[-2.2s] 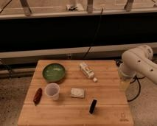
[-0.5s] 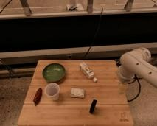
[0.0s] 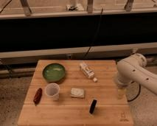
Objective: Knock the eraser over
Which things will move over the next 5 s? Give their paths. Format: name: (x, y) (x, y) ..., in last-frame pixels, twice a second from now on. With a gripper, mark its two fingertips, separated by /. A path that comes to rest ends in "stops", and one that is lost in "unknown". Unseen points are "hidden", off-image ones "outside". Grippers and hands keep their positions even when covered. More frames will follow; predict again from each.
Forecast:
robot's right gripper: (118, 99)/(112, 80) (116, 103)/(109, 85) (115, 108)/(106, 89) (114, 111)/(104, 91) (111, 114)/(101, 94) (108, 117)/(97, 97) (105, 120)/(94, 100) (101, 122)/(90, 102) (101, 120)/(89, 101) (101, 120)/(89, 101) (101, 121)/(88, 102)

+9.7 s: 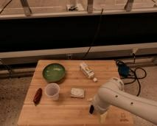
robot's right gripper: (100, 122)/(87, 103) (100, 122)/(87, 103) (100, 122)/(87, 103) (100, 121)/(87, 102) (99, 120)/(87, 102) (99, 120)/(87, 101) (99, 119)/(87, 101) (100, 119)/(88, 100) (100, 118)/(88, 100) stops

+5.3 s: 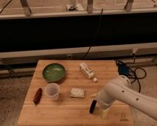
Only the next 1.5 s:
black eraser with orange label: (93, 107) (93, 107) (97, 114) (99, 120)
robot's right gripper: (101, 118)/(90, 99) (104, 118)/(91, 101) (106, 119)/(94, 103) (108, 119)/(96, 103)

